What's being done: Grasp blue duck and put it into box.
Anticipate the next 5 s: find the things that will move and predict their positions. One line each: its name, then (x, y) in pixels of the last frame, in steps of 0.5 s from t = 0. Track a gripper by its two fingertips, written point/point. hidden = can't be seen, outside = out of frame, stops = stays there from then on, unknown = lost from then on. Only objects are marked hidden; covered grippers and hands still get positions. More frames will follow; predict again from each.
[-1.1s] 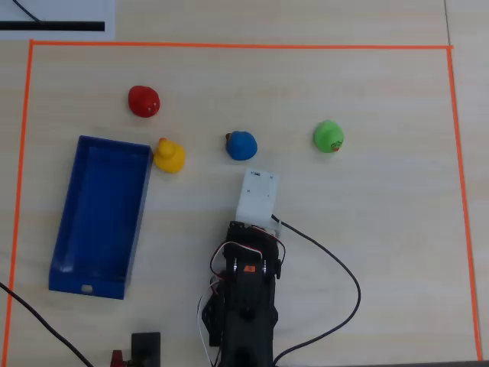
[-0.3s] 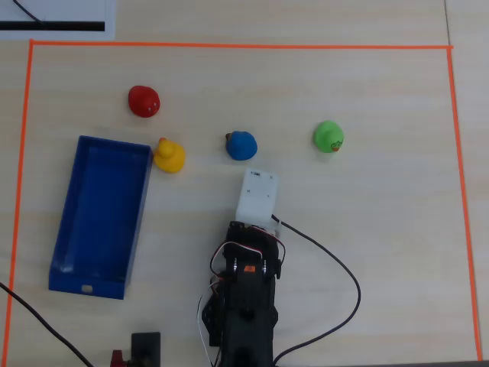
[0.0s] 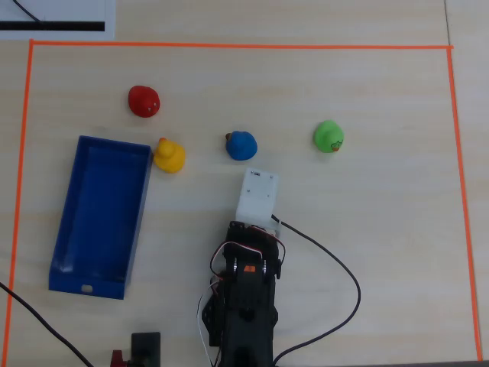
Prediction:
blue rubber duck: (241, 145) (241, 145) (241, 145) (241, 145) (241, 145) (241, 145) (241, 145) (237, 144) (227, 142) (219, 140) hidden
gripper: (249, 227)/(245, 226) (249, 227)/(245, 226) (249, 227)/(245, 226) (251, 229)/(249, 228) (267, 145)/(238, 133) (266, 140)/(239, 128) (254, 142)/(227, 130) (249, 146)/(224, 134) (242, 144)/(236, 141) (184, 150)/(178, 146) (101, 194)/(92, 193)

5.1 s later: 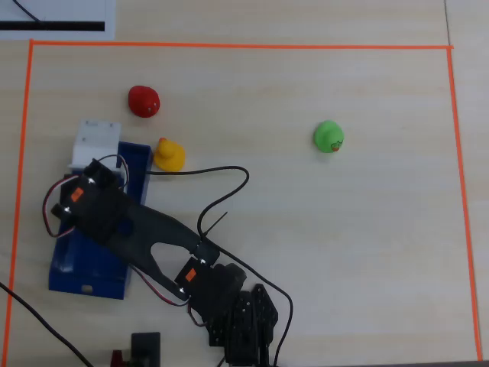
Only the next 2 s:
gripper: (101, 202)/(91, 202) (143, 157)/(128, 153) (253, 162)/(253, 162) (248, 218)/(248, 218) (254, 227)/(252, 227)

